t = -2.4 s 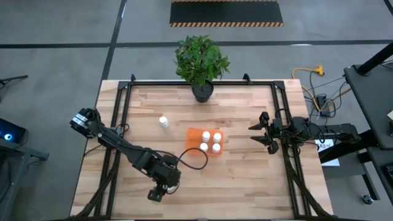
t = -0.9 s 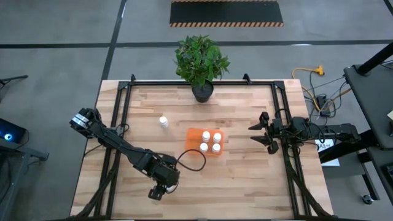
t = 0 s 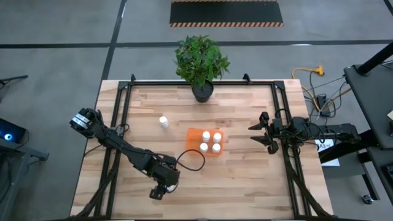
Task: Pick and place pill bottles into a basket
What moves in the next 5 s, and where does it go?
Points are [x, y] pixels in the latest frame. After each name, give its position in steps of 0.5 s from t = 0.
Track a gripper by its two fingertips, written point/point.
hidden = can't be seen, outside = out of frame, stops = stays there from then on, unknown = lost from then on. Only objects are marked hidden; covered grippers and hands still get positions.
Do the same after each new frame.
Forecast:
white pill bottle: [171, 187] [171, 187] [171, 186] [171, 182] [174, 167] [184, 153] [187, 141] [192, 141] [194, 141] stops
robot's left gripper: [175, 180]/[170, 191] [173, 179]/[170, 190] [173, 182]/[171, 188] [170, 178]/[169, 184] [176, 164]/[175, 170] [185, 146]/[185, 152] [187, 134]/[188, 140] [194, 133]/[195, 139] [195, 137]/[196, 143] [197, 137]/[198, 143] [194, 139]/[195, 144]

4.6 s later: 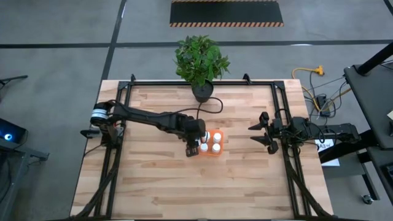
robot's left gripper: [198, 138]/[199, 143] [194, 139]/[195, 144] [195, 141]/[196, 148] [195, 135]/[197, 142] [181, 128]/[184, 135] [167, 123]/[171, 128] [163, 125]/[168, 129] [161, 120]/[168, 127] [158, 118]/[165, 125] [159, 121]/[166, 128] [158, 118]/[166, 125]

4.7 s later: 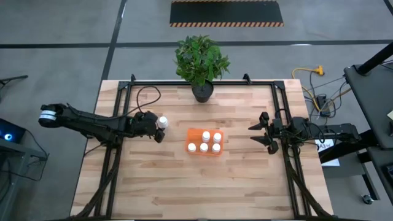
white pill bottle: [163, 122] [163, 122] [163, 121] [163, 121] [168, 120] [179, 126] [182, 127] [191, 130] [193, 137] stops
robot's left gripper: [158, 121]/[165, 127] [159, 117]/[167, 123] [161, 116]/[169, 122] [163, 117]/[168, 121] [169, 116]/[172, 119] [179, 120]/[181, 124] [183, 121]/[184, 126] [193, 124]/[193, 130] [196, 132]/[197, 137] [195, 129]/[195, 134] [195, 127]/[195, 134]

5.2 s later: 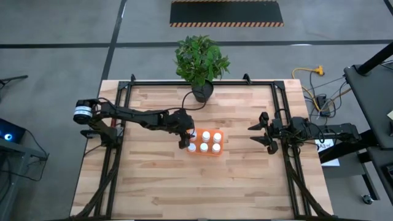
robot's left gripper: [194, 127]/[195, 134] [194, 127]/[195, 134] [195, 131]/[194, 139] [179, 120]/[178, 128] [163, 116]/[162, 123] [147, 112]/[146, 119] [145, 109]/[144, 116] [148, 112]/[147, 118] [155, 120]/[155, 126] stops

